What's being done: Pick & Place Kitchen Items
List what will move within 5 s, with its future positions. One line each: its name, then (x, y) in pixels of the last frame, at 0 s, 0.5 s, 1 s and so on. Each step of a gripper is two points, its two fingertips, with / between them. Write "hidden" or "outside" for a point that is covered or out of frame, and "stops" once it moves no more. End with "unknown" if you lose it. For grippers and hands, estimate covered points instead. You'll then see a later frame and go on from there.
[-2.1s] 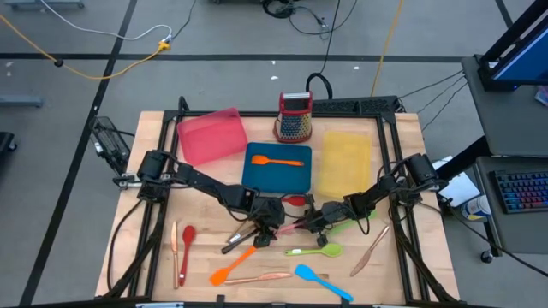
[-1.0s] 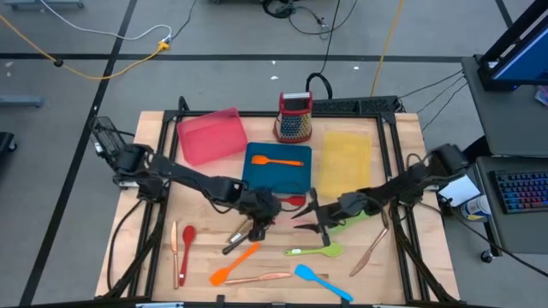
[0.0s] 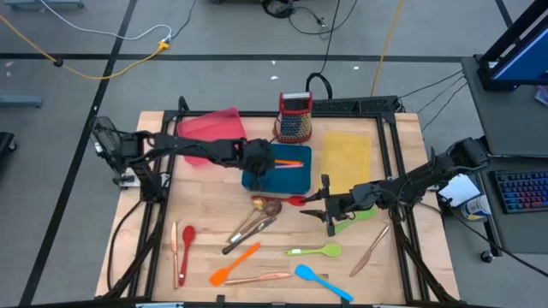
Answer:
light green silicone spatula: (353, 222) (353, 222) (353, 222) (353, 222) (353, 222) (353, 222) (353, 222) (353, 222) (351, 222) (349, 220) (342, 221)
robot's left gripper: (268, 168)/(268, 169) (268, 166)/(268, 169) (269, 164)/(269, 170) (270, 164)/(270, 169) (275, 157)/(276, 163) (279, 154)/(280, 160) (279, 154)/(280, 160) (279, 153)/(280, 159) (281, 158)/(282, 164) (294, 186)/(293, 192) (294, 203)/(291, 213)
robot's right gripper: (299, 210)/(299, 202) (300, 211)/(299, 203) (304, 216)/(302, 207) (315, 228)/(312, 217) (327, 233)/(325, 223) (337, 235)/(335, 226) (338, 233)/(335, 225) (342, 227)/(340, 223) (339, 226)/(338, 223) (334, 226)/(333, 223) (323, 228)/(323, 226)

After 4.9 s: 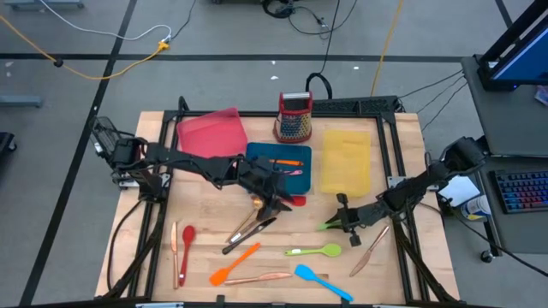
light green silicone spatula: (344, 220) (332, 223) (324, 218) (322, 215) (321, 211) (320, 210) (320, 208) (318, 199) (304, 181) (282, 160) (278, 171)
robot's left gripper: (294, 202)/(291, 210) (293, 213)/(292, 221) (297, 221)/(296, 228) (297, 215)/(297, 222) (297, 215)/(297, 222) (297, 215)/(297, 218) (298, 214)/(298, 215) (296, 204)/(296, 205) (282, 180)/(282, 182) (258, 165)/(259, 166) (256, 173)/(257, 175)
robot's right gripper: (326, 227)/(325, 225) (314, 229)/(313, 226) (304, 224)/(303, 221) (301, 221)/(300, 218) (299, 216)/(298, 213) (298, 214)/(298, 211) (298, 217)/(297, 209) (301, 214)/(300, 203) stops

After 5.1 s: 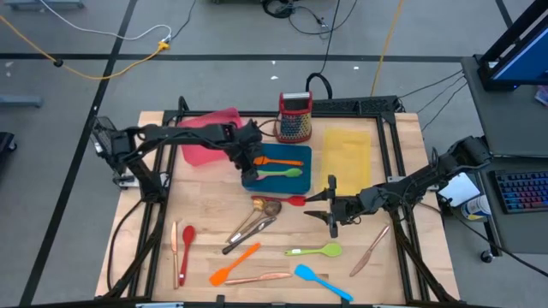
robot's left gripper: (257, 175)/(257, 176) (260, 175)/(260, 177) (259, 166)/(259, 168) (261, 162)/(261, 165) (259, 166)/(259, 169) (259, 166)/(259, 170) (260, 160)/(260, 168) (262, 165)/(262, 172) (254, 191)/(254, 196) (250, 208)/(250, 214) (258, 232)/(259, 238)

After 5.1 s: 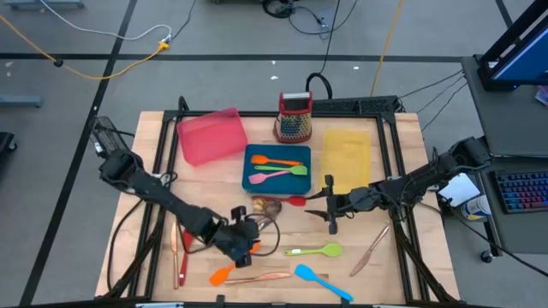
large orange silicone spatula: (234, 265) (234, 265) (234, 265) (234, 265) (235, 262) (240, 253) (243, 249) (247, 244) (255, 234) (259, 232) (261, 232)
robot's left gripper: (260, 234)/(260, 240) (256, 240)/(258, 247) (249, 246)/(253, 255) (248, 244)/(251, 251) (251, 243)/(252, 246) (257, 232)/(258, 235) (260, 232)/(260, 236) (265, 230)/(265, 233) (277, 218)/(278, 222) stops
robot's right gripper: (304, 210)/(304, 199) (300, 197)/(300, 182) (298, 190)/(298, 176) (299, 195)/(297, 181) (300, 203)/(296, 189) (295, 232)/(289, 220) (280, 233)/(274, 224) (285, 237)/(279, 229) (280, 228)/(279, 219) (280, 226)/(279, 218) (284, 220)/(284, 212)

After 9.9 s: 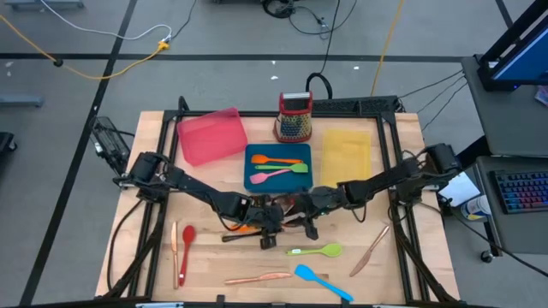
large orange silicone spatula: (259, 222) (269, 196) (275, 174) (276, 165) (277, 165) (277, 168) stops
robot's left gripper: (280, 224)/(280, 226) (286, 197)/(286, 199) (298, 168)/(299, 170) (298, 163)/(299, 165) (296, 164)/(297, 166) (296, 163)/(297, 167) (296, 162)/(297, 167) (296, 163)/(297, 167) (299, 160)/(300, 164) (299, 159)/(301, 164) (301, 164)/(302, 169)
robot's right gripper: (285, 223)/(284, 217) (301, 205)/(300, 198) (307, 194)/(307, 187) (309, 196)/(309, 189) (308, 196)/(308, 188) (307, 195)/(307, 188) (307, 196)/(307, 188) (308, 197)/(308, 190) (311, 210)/(310, 203) (317, 227)/(316, 220) (319, 248)/(318, 241)

